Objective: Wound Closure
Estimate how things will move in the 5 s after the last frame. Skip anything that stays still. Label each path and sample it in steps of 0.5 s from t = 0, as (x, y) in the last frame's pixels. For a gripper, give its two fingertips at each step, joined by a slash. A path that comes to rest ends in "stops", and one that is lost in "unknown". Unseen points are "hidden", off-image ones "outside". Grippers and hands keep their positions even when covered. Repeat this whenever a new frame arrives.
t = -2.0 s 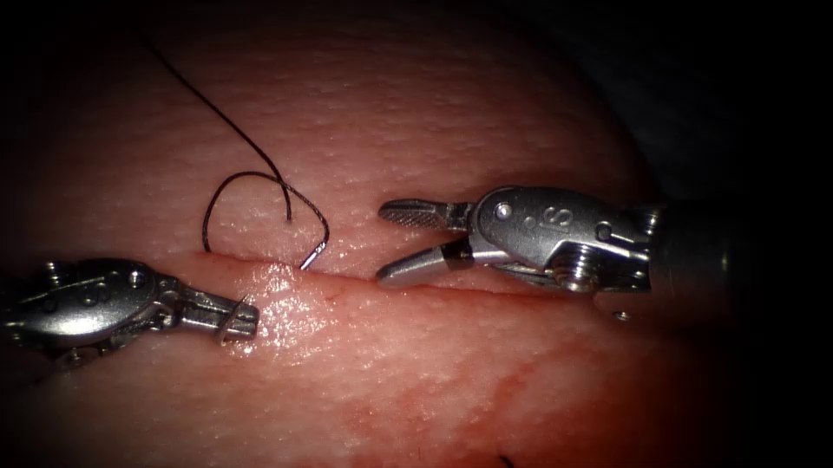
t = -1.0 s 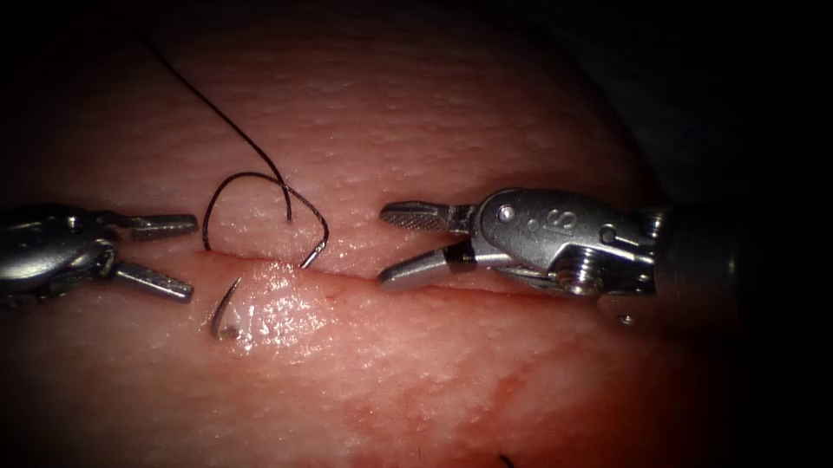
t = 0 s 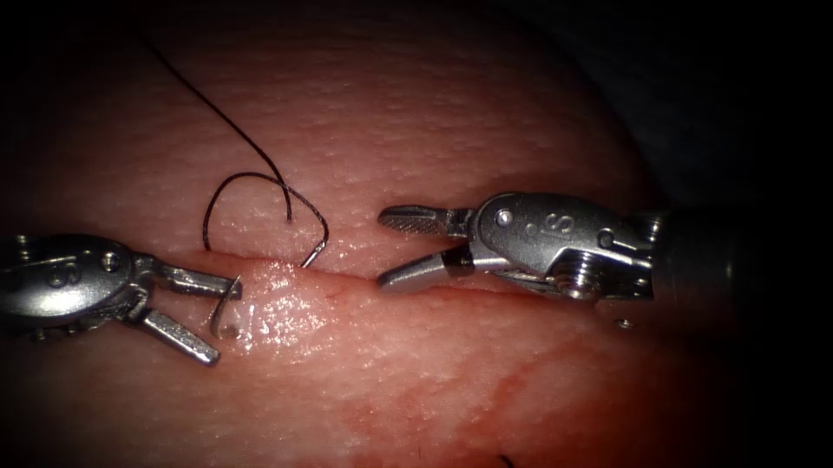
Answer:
curved suture needle: (258, 302) (258, 302) (255, 300) (241, 291) (221, 302) (193, 320) (122, 202) (172, 32) hidden hidden hidden
black suture thread: (250, 175) (250, 175) (249, 175) (243, 175) (241, 189) (234, 189) (234, 195) (224, 162) (215, 162) (205, 169) (195, 175)
left gripper: (241, 290)/(216, 359) (254, 317)/(232, 369) (259, 326)/(244, 357) (259, 304)/(250, 330) (246, 313)/(238, 331) (233, 306)/(228, 312) (171, 149)/(144, 170) outside outside outside outside
right gripper: (379, 217)/(379, 283) (377, 224)/(376, 289) (375, 226)/(373, 292) (375, 227)/(372, 291) (372, 230)/(370, 292) (371, 233)/(370, 295) (370, 237)/(367, 300) (371, 238)/(367, 302) (371, 239)/(367, 302) (329, 252)/(324, 316) (288, 265)/(281, 331)

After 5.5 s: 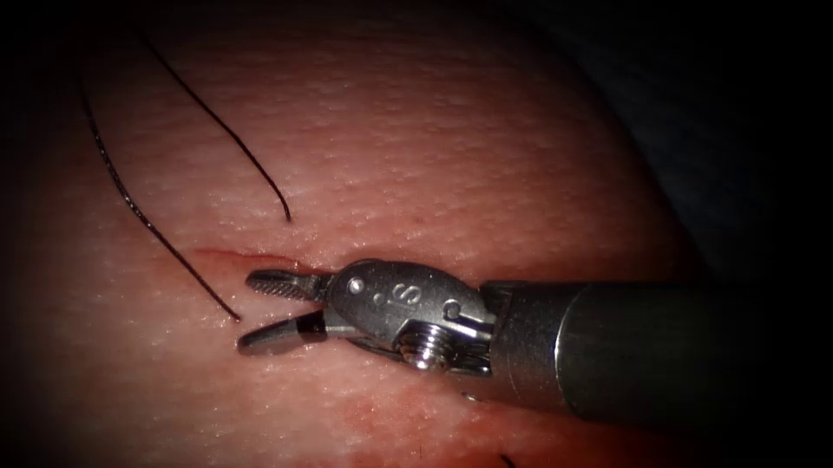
black suture thread: (185, 182) (187, 184) (187, 185) (181, 208) (173, 238) (164, 267) (167, 279) (172, 288) (210, 254) (227, 234) (220, 239)
left gripper: outside outside outside outside outside outside outside outside outside (30, 104)/(38, 142) (109, 142)/(117, 183)
right gripper: (246, 278)/(238, 346) (223, 281)/(214, 344) (235, 317)/(231, 342) (245, 332)/(244, 370) (251, 340)/(252, 405) (258, 347)/(261, 440) (244, 354)/(246, 425) (226, 360)/(226, 397) (212, 430)/(213, 438) outside outside

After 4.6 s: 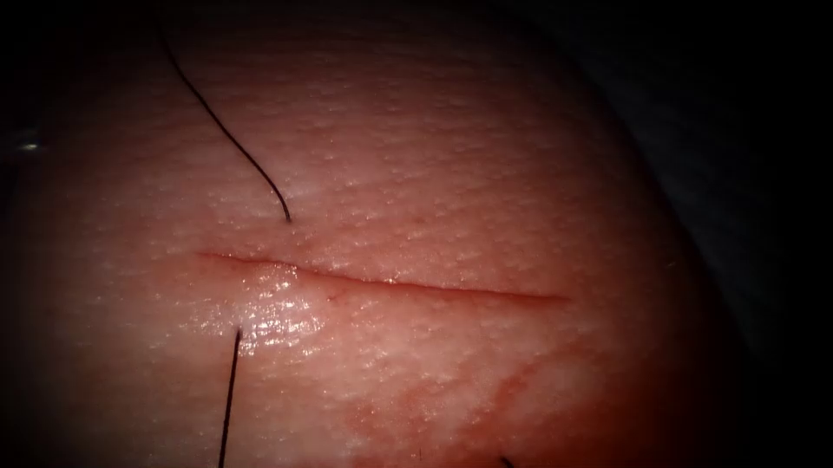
curved suture needle: hidden (70, 146) (59, 146) (52, 152) (50, 159) stops
black suture thread: (226, 234) (219, 241) (219, 241) (219, 241) (227, 241) (247, 241) (267, 241) (260, 241) stops
left gripper: (30, 104)/(38, 142) (129, 152)/(137, 194) (116, 152)/(123, 192) (108, 159)/(115, 198) (106, 167)/(114, 206) (108, 169)/(115, 208) (109, 170)/(116, 209) (110, 171)/(117, 210) (107, 169)/(114, 208) stops
right gripper: outside outside (269, 311)/(282, 403) (240, 301)/(253, 388) (211, 291)/(223, 373) outside outside outside (313, 401)/(327, 454) (234, 315)/(248, 391) (220, 335)/(224, 348)

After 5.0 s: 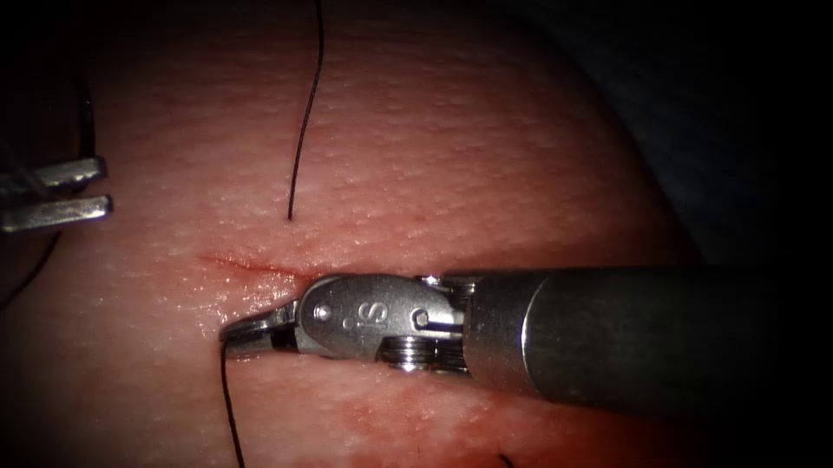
black suture thread: (254, 243) (264, 279) (260, 298) (256, 316) (254, 328) (254, 328) (254, 328) (254, 328) (254, 328) (254, 328) (252, 320)
right gripper: (220, 335)/(224, 348) (292, 383)/(294, 396) (303, 414)/(308, 424) (314, 444)/(321, 451) (353, 445)/(362, 466) (401, 395)/(404, 466) (392, 315)/(378, 409) (365, 219)/(333, 286) (321, 151)/(284, 195) (308, 149)/(269, 189) (295, 138)/(267, 168)

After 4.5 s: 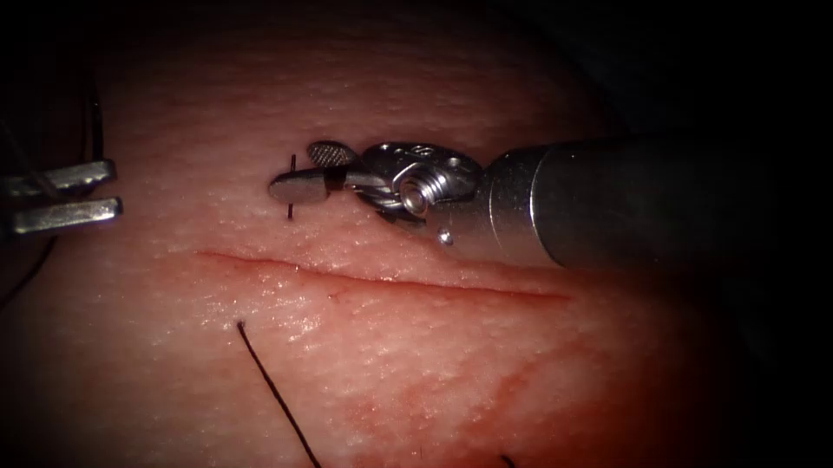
curved suture needle: (55, 162) (55, 164) (56, 166) (56, 168) (57, 170) (58, 171) (62, 164) (69, 136) (103, 90) (153, 61) (191, 103)
black suture thread: (254, 328) (252, 320) (249, 313) (247, 306) (245, 297) (245, 294) (245, 294) (245, 294) (235, 288) (219, 278) (215, 277)
left gripper: (113, 170)/(121, 208) (114, 172)/(121, 210) (114, 174)/(122, 211) (115, 175)/(122, 213) (115, 177)/(123, 215) (117, 178)/(124, 216) (120, 170)/(128, 207) (128, 140)/(135, 177) (155, 94)/(161, 127) (187, 68)/(191, 95) (201, 79)/(203, 126)
right gripper: (308, 149)/(269, 189) (295, 138)/(267, 168) (282, 126)/(264, 147) (268, 114)/(262, 126) (272, 100)/(266, 112) (271, 94)/(266, 107) (287, 105)/(267, 142) (332, 136)/(307, 195) (389, 181)/(370, 250) (425, 214)/(410, 295) (418, 229)/(404, 313)

